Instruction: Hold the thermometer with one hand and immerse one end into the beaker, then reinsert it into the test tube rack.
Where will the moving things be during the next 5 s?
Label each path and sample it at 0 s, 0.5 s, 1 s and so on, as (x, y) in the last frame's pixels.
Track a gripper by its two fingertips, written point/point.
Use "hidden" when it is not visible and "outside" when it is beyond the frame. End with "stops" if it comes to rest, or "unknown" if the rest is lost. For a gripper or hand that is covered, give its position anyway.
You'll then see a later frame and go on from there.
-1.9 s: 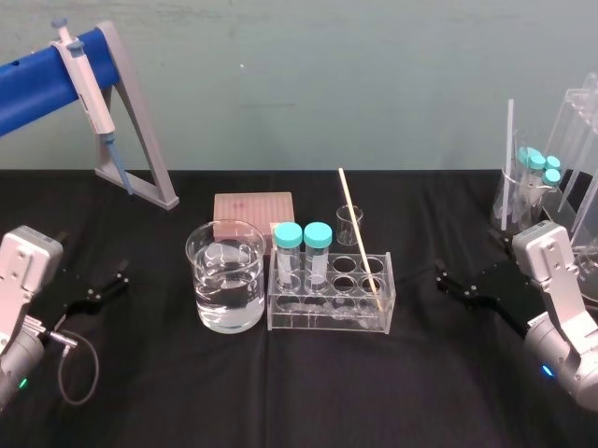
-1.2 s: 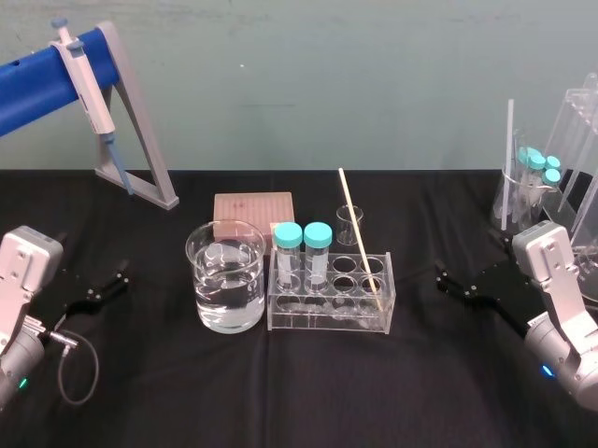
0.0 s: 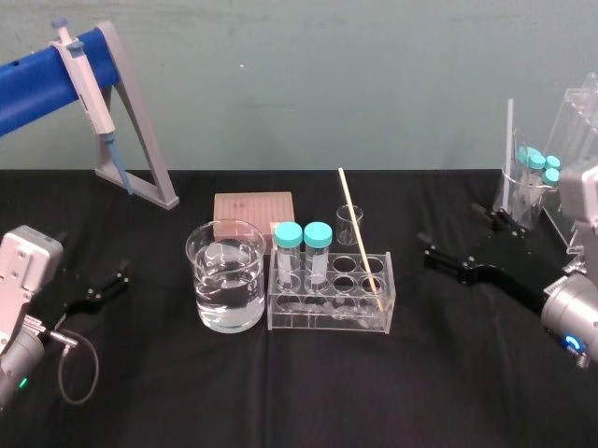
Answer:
thin wooden stick (thermometer): (362, 240) (362, 240) (362, 240) (362, 240) (362, 240) (362, 240) (359, 241) (360, 241) (365, 236) (376, 170) (350, 122)
robot's right gripper: (416, 234)/(465, 209) (379, 246)/(421, 218) (360, 221)/(400, 200) (342, 210)/(382, 190) (331, 216)/(371, 197) (333, 212)/(370, 196) (327, 208)/(345, 200) (335, 202)/(338, 201) (344, 194)/(348, 193) (367, 132)/(371, 130) (334, 69)/(338, 66)

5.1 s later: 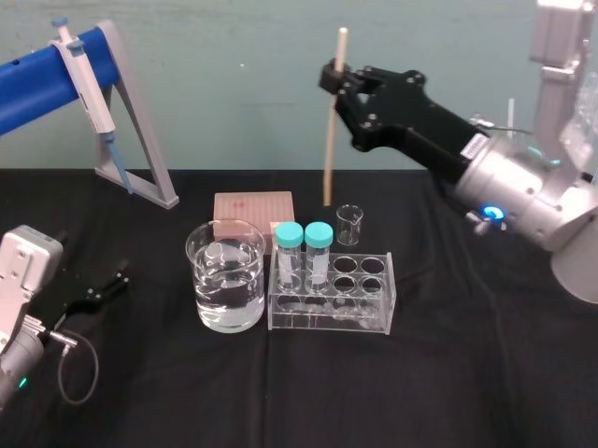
thin wooden stick (thermometer): (335, 118) (252, 141) (233, 168) (227, 195) (223, 211) (224, 218) (225, 225) stops
robot's right gripper: (318, 70)/(321, 67) (234, 98)/(237, 95) (217, 124)/(221, 122) (209, 155)/(212, 153) (205, 171)/(208, 169) (207, 182)/(210, 180) stops

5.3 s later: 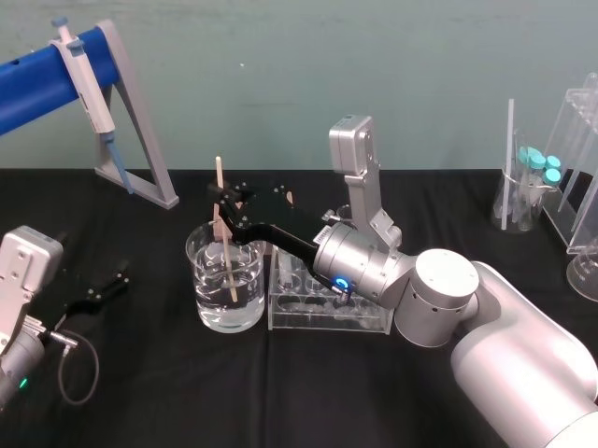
thin wooden stick (thermometer): (225, 230) (225, 230) (225, 230) (225, 230) (225, 230) (225, 230) (225, 230) (225, 230) (225, 230) (225, 225) (248, 198)
robot's right gripper: (207, 187)/(210, 184) (207, 187)/(210, 184) (207, 187)/(210, 184) (207, 187)/(210, 184) (207, 187)/(210, 184) (207, 187)/(210, 184) (207, 187)/(211, 184) (207, 187)/(210, 184) (207, 187)/(211, 184) (207, 187)/(210, 184) (208, 158)/(211, 156)

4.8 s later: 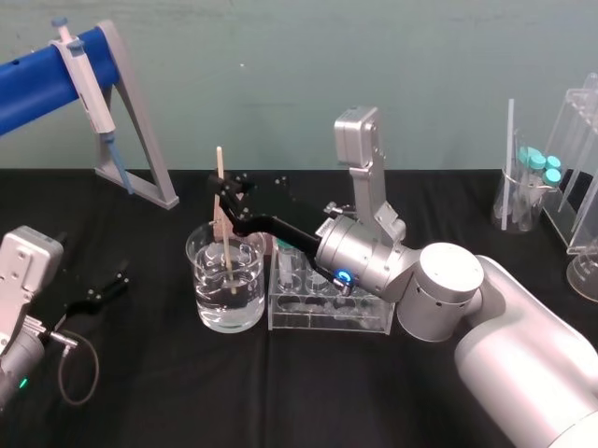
thin wooden stick (thermometer): (225, 220) (283, 164) (341, 108) (388, 134) (396, 168) (388, 187) (385, 195) (384, 204) (382, 220) (383, 226) (380, 230)
robot's right gripper: (207, 176)/(211, 174) (215, 108)/(219, 106) (327, 44)/(331, 42) (384, 86)/(388, 84) (398, 123)/(402, 122) (377, 142)/(381, 140) (380, 151)/(383, 150) (378, 161)/(382, 160) (375, 178)/(379, 177) (376, 185)/(380, 184) (371, 185)/(387, 180)

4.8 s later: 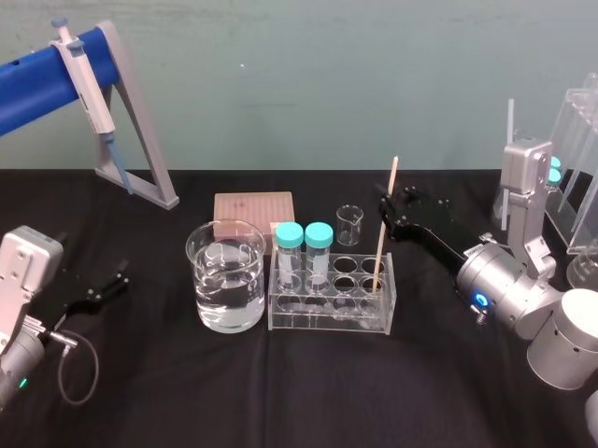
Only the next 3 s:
thin wooden stick (thermometer): (384, 226) (375, 237) stops
robot's right gripper: (374, 185)/(383, 181) (365, 187)/(395, 177) (410, 159)/(465, 146) (410, 226)/(462, 216) stops

